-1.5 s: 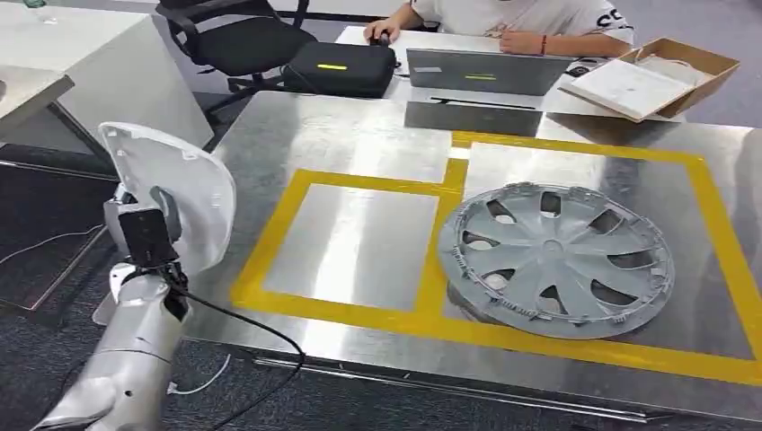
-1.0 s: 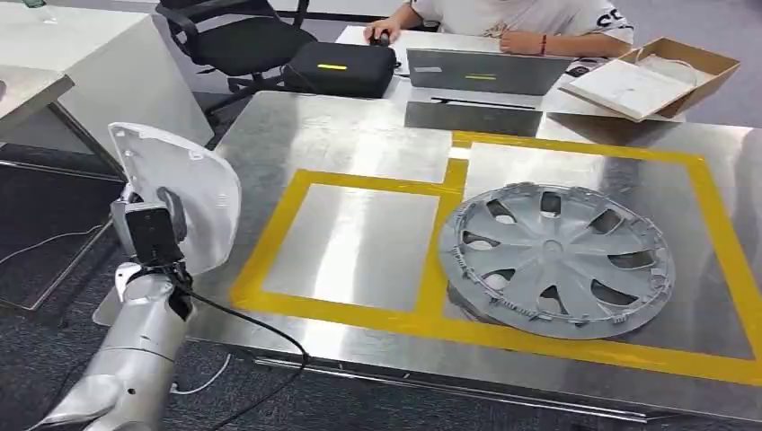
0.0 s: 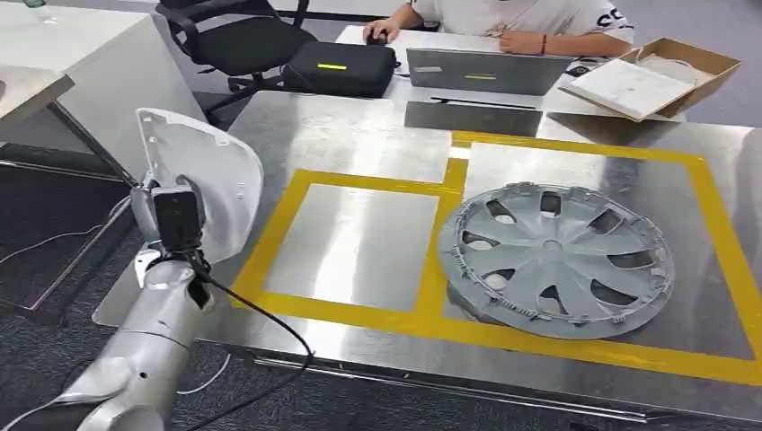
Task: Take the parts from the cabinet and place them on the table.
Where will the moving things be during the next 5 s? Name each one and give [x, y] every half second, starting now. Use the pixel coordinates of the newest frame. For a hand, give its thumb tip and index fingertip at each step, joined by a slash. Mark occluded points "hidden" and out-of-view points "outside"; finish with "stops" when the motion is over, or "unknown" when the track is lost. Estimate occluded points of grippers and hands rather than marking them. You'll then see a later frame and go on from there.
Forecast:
white car mirror cover: [202, 187] [208, 184] [213, 182] [220, 182] [256, 186] [305, 194] [312, 204] [301, 218] [294, 224] [312, 227] [330, 230]
left robot hand: [182, 177]/[160, 168] [190, 174]/[167, 165] [198, 171]/[174, 162] [206, 171]/[181, 163] [240, 176]/[217, 168] [282, 186]/[264, 175] [290, 193]/[272, 184] [282, 207]/[264, 198] [277, 215]/[258, 206] [287, 223]/[248, 200] [295, 228]/[238, 191]

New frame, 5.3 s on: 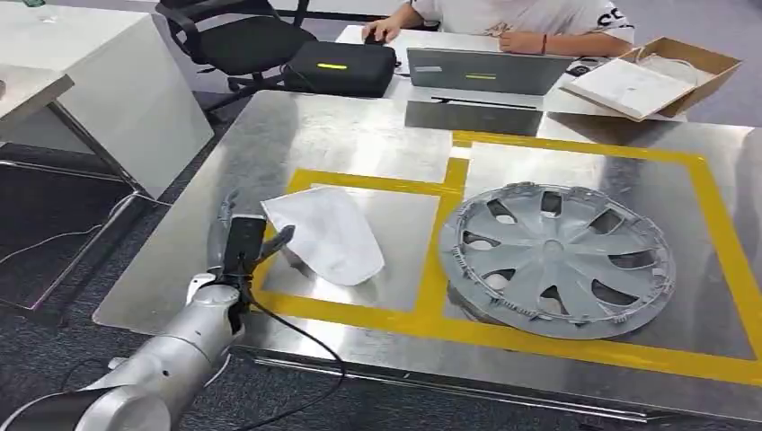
white car mirror cover: [326, 233] [338, 230] [336, 231] [337, 229] [340, 227] [325, 230] [324, 229] [316, 227] [335, 224] [322, 217] [334, 205]
left robot hand: [292, 227]/[235, 189] [250, 170]/[199, 143] [228, 152]/[200, 122] [222, 145]/[207, 111] [232, 145]/[221, 110] [235, 145]/[225, 109] [236, 144]/[225, 108] [236, 145]/[226, 109] [246, 143]/[237, 108] stops
human hand on the left: [387, 40]/[375, 38] [388, 40]/[377, 38] [388, 40]/[377, 38] [388, 40]/[377, 38] [392, 42]/[381, 40] [379, 41]/[368, 40] [408, 23]/[401, 17] outside [473, 8]/[479, 1] [459, 6]/[463, 0] [473, 10]/[478, 3]
human hand on the right: [505, 33]/[500, 40] [505, 32]/[500, 39] [505, 32]/[500, 39] [504, 33]/[499, 40] [507, 35]/[502, 42] [494, 34]/[489, 41] [512, 15]/[508, 16] outside [527, 8]/[523, 2] [512, 6]/[507, 1] [515, 8]/[509, 3]

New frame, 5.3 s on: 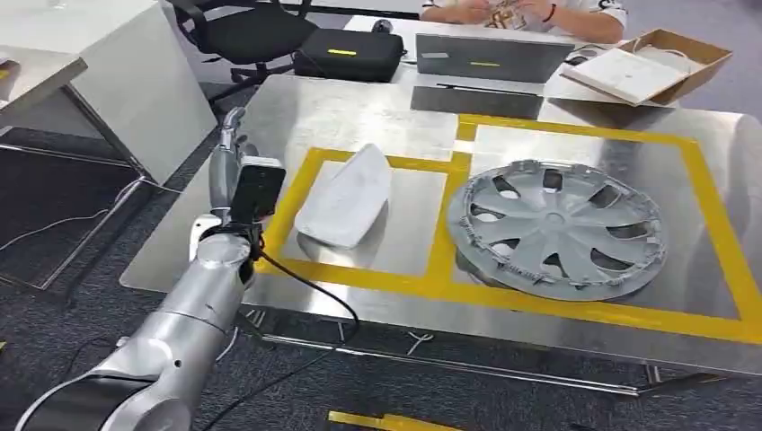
white car mirror cover: [345, 198] [340, 186] [335, 174] [339, 157] [344, 137] [330, 117] [341, 104] [341, 96] [342, 93] [343, 90] [305, 93]
left robot hand: [251, 146]/[242, 110] [252, 147]/[243, 111] [253, 147]/[244, 112] [253, 147]/[243, 112] [251, 147]/[241, 112] [249, 147]/[241, 113] [254, 148]/[244, 114] [259, 153]/[249, 117] [235, 205]/[224, 177] [205, 269]/[192, 251] [183, 297]/[170, 282]

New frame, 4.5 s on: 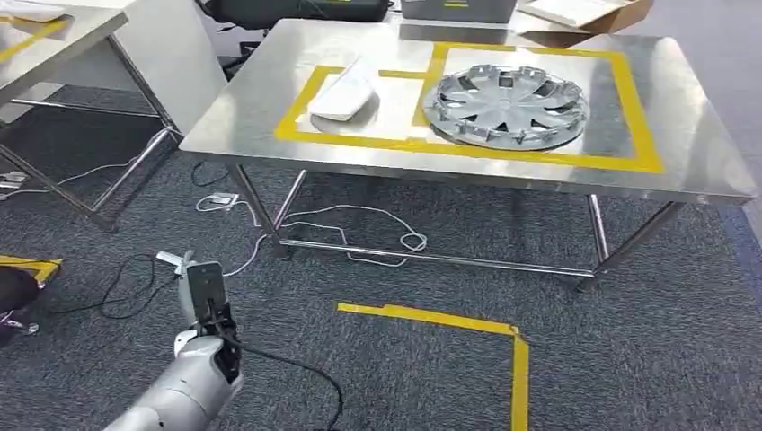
white car mirror cover: [343, 90] [305, 93] [267, 95] [218, 95] [130, 114] [51, 131] hidden hidden hidden hidden hidden
left robot hand: [205, 269]/[192, 251] [183, 297]/[170, 282] [161, 325]/[148, 313] [100, 379]/[84, 371] outside outside outside outside outside outside outside

